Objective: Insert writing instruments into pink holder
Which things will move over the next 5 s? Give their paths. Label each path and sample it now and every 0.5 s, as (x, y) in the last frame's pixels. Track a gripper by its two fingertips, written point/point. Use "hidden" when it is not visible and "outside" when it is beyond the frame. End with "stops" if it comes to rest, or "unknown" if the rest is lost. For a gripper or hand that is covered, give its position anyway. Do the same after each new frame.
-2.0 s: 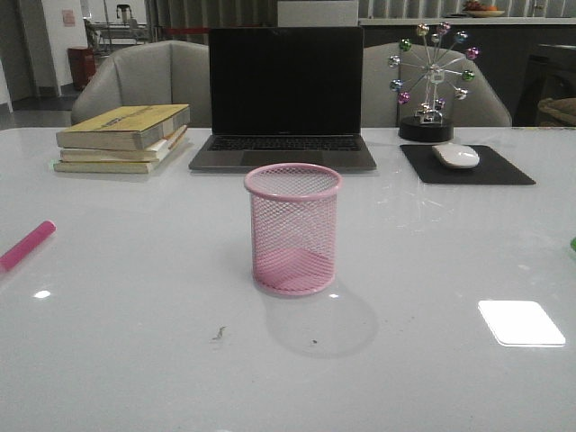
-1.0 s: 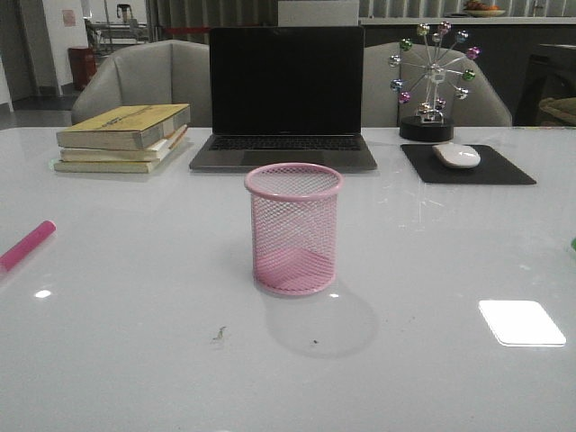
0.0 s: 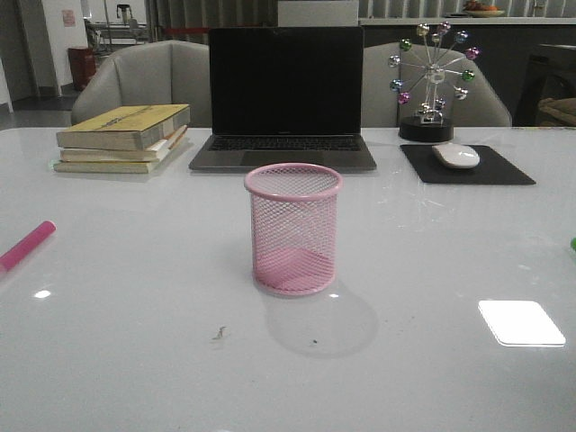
green marker pen: (574, 245) (574, 245) (574, 245) (574, 245) (574, 245) hidden hidden (520, 105) (364, 86) (297, 149) (290, 203)
robot's right gripper: outside outside outside outside outside outside outside (506, 31)/(537, 31) outside (276, 130)/(300, 124) (265, 136)/(307, 124)

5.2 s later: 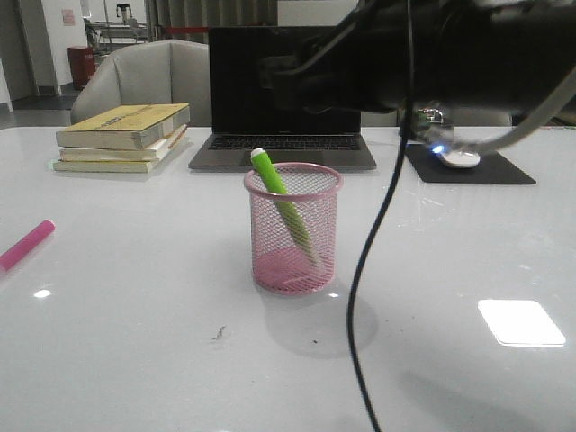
pink marker pen: (23, 249) (23, 249) (23, 249) (23, 249) (23, 249) (23, 249) (21, 250) (18, 242) (16, 182) (15, 122) (118, 54)
robot's left gripper: outside outside outside outside outside (6, 236)/(56, 236) (31, 232)/(74, 232) (30, 238)/(55, 239) (33, 239)/(50, 240) (11, 134)/(31, 135) outside
robot's right gripper: (279, 79)/(325, 67) (512, 18)/(568, 2) outside stops

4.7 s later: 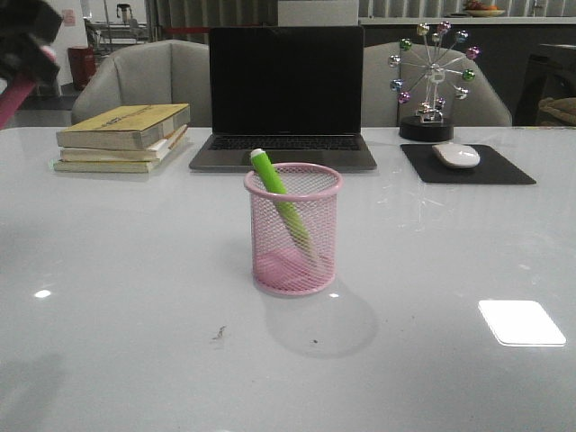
pink marker pen: (14, 95) (189, 47) (293, 94) (290, 157) (304, 192) (311, 212) stops
robot's left gripper: (31, 68)/(52, 69) outside (302, 66)/(323, 69) (290, 115)/(319, 120) (284, 99)/(321, 104) (185, 18)/(227, 15) outside stops

